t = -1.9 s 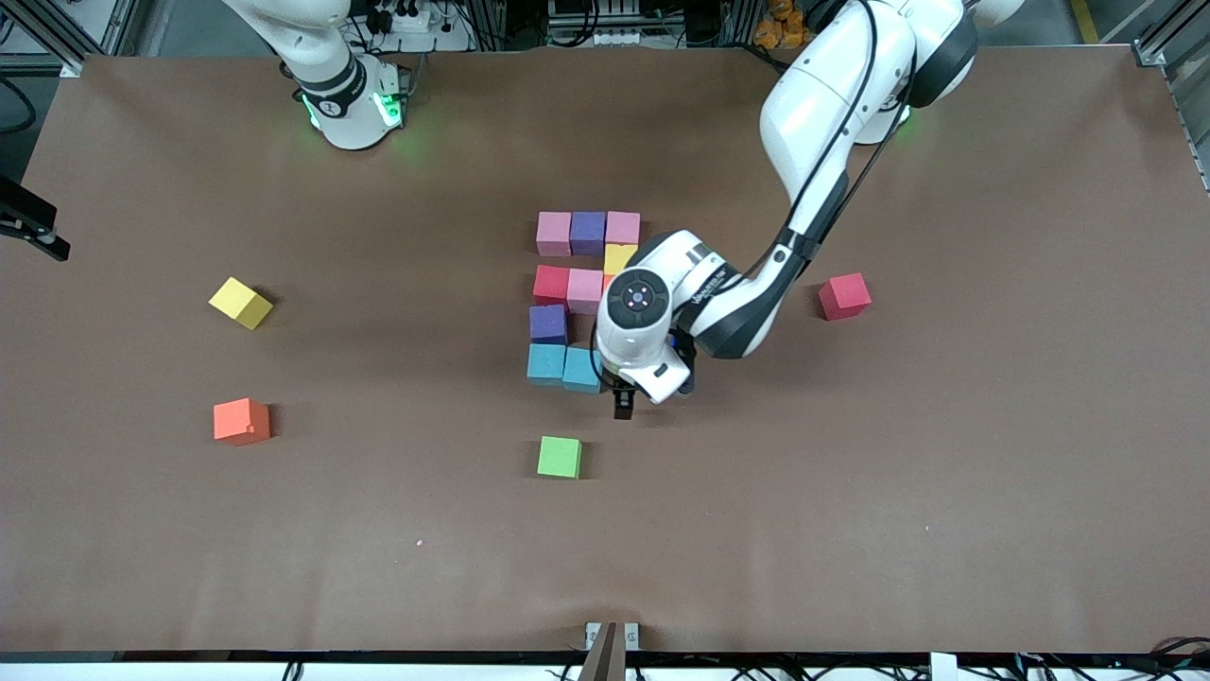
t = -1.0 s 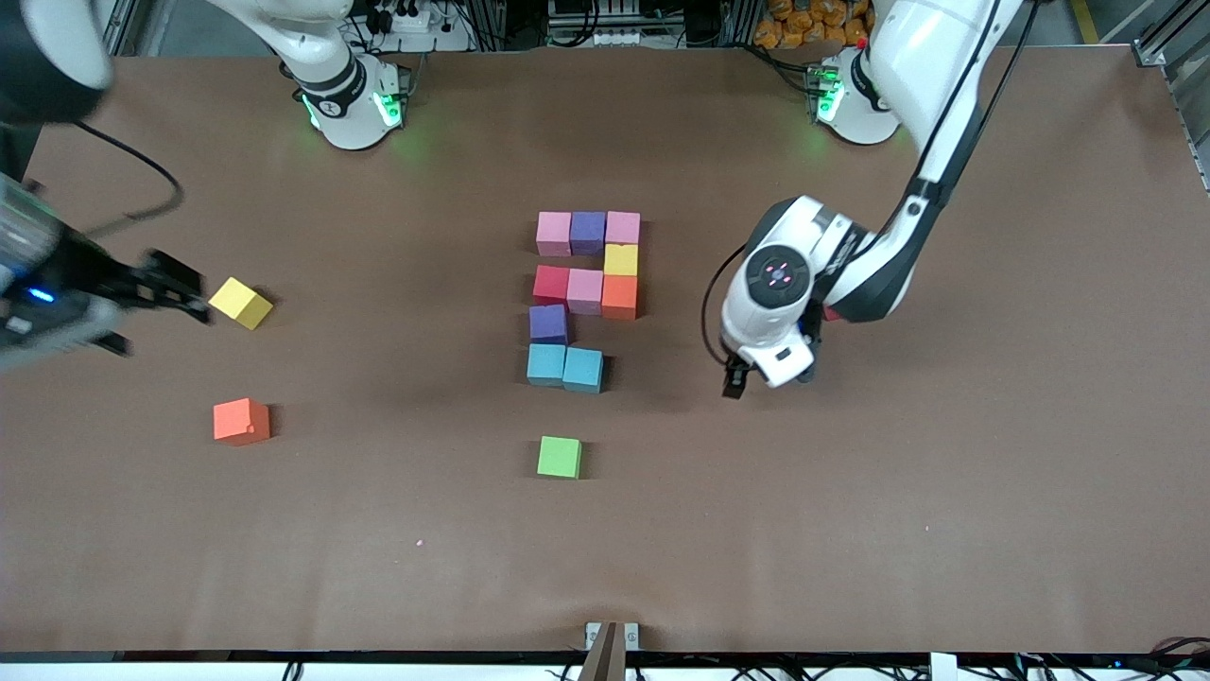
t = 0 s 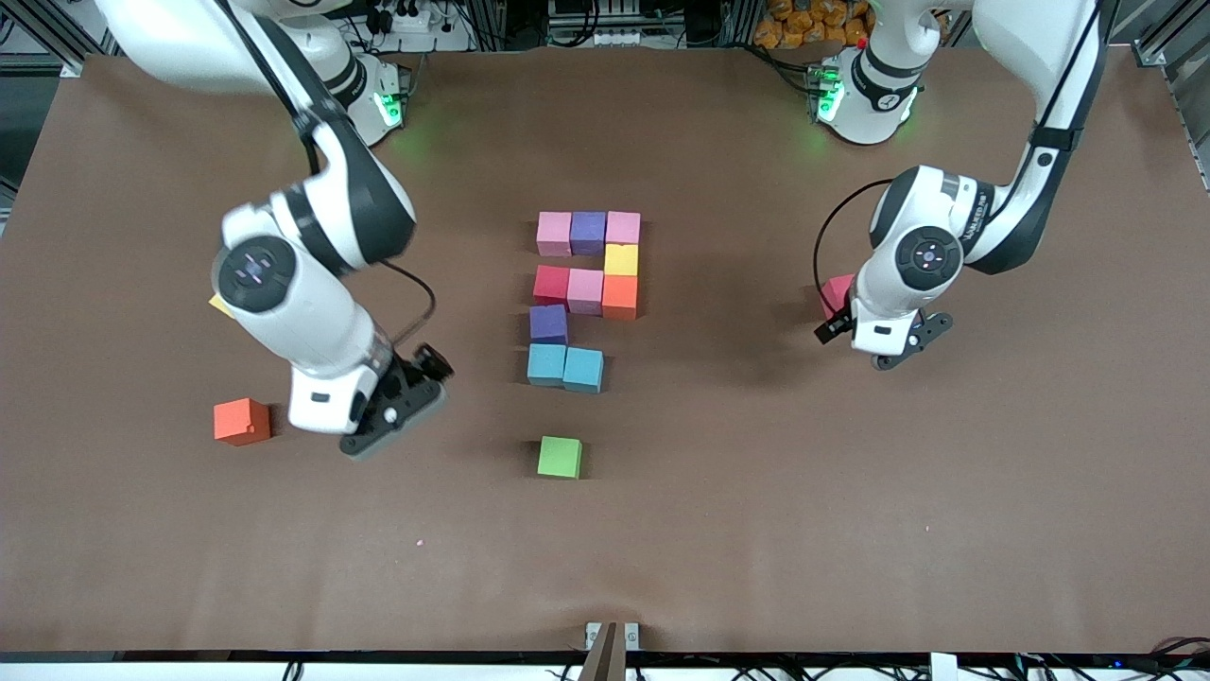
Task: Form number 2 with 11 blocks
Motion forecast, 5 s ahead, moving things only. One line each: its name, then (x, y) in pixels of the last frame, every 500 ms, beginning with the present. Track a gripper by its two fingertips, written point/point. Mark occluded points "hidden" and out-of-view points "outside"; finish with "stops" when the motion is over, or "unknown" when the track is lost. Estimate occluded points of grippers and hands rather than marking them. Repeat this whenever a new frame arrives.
crimson red block: (843, 295) (843, 295) (843, 296) (842, 298) (839, 303) (817, 318) (774, 344) (720, 373) (682, 380) (653, 375) (632, 373)
robot's left gripper: (830, 333)/(871, 303) (825, 318)/(869, 297) (833, 306)/(879, 289) (829, 304)/(874, 287) (829, 305)/(859, 294) (818, 327)/(841, 311) (766, 366)/(783, 340) (717, 392)/(724, 361) (680, 398)/(682, 367) (652, 397)/(651, 366) (630, 389)/(630, 358)
robot's right gripper: (385, 433)/(440, 396) (456, 462)/(512, 443) (487, 483)/(541, 470) (488, 496)/(542, 484) (484, 498)/(539, 486) (437, 464)/(498, 453) (244, 371)/(316, 370) (99, 298)/(177, 304) (67, 251)/(142, 258) (61, 262)/(137, 267) (46, 261)/(123, 263)

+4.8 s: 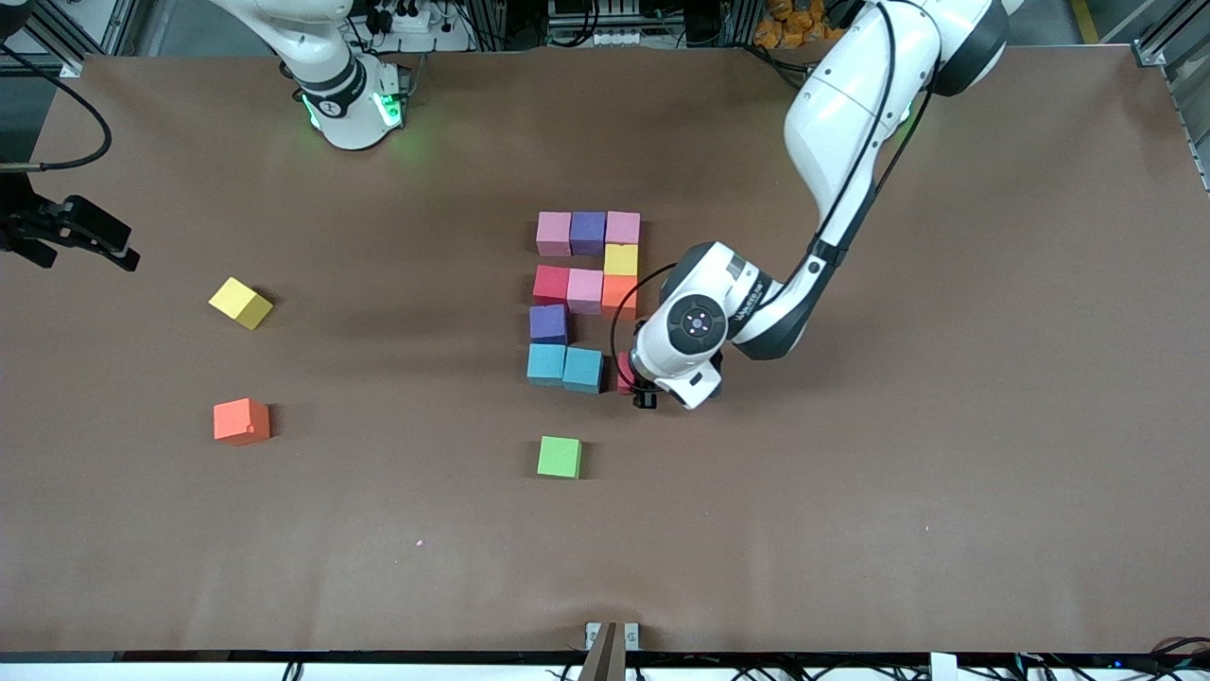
robot's left gripper: (635, 391)/(634, 360) (626, 389)/(627, 359) (621, 390)/(621, 360) (622, 394)/(622, 364) (619, 395)/(619, 366) (617, 395)/(618, 366) (613, 400)/(614, 356) (616, 404)/(617, 354) (651, 405)/(653, 352) (779, 436)/(780, 376) (910, 459)/(916, 397)
robot's right gripper: (57, 261)/(134, 264) (29, 262)/(105, 263) outside/(64, 260) outside/(56, 264) outside/(55, 267) outside/(54, 268) outside/(61, 265) outside/(64, 264) outside/(63, 263) outside/(54, 261) outside/(69, 256)

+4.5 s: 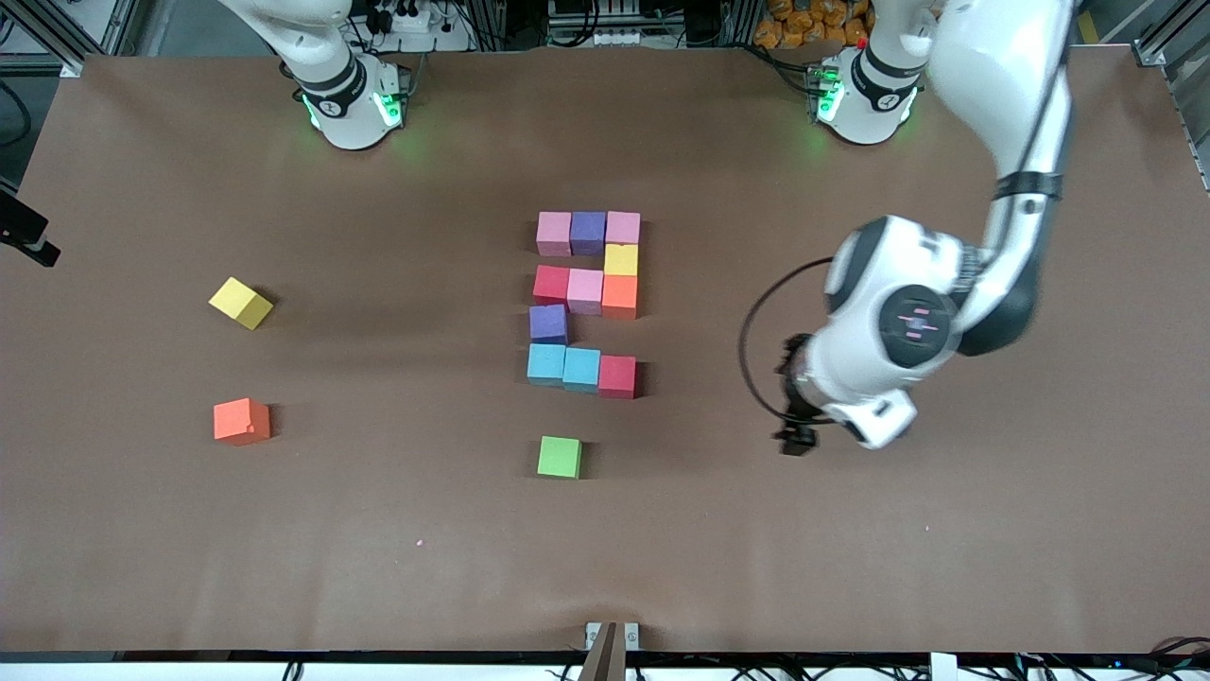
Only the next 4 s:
robot's left gripper: (787, 438)/(788, 377) (915, 458)/(921, 396) (918, 405)/(946, 352) (950, 309)/(997, 272) (995, 296)/(1065, 279) (1007, 241)/(1092, 242) (988, 239)/(1074, 243) (987, 239)/(1073, 243) unknown
robot's right gripper: outside/(54, 260) outside/(70, 256) (11, 260)/(94, 260) (11, 261)/(94, 261) (8, 265)/(91, 266) (8, 274)/(92, 275) (32, 276)/(116, 273) (39, 281)/(121, 278) unknown

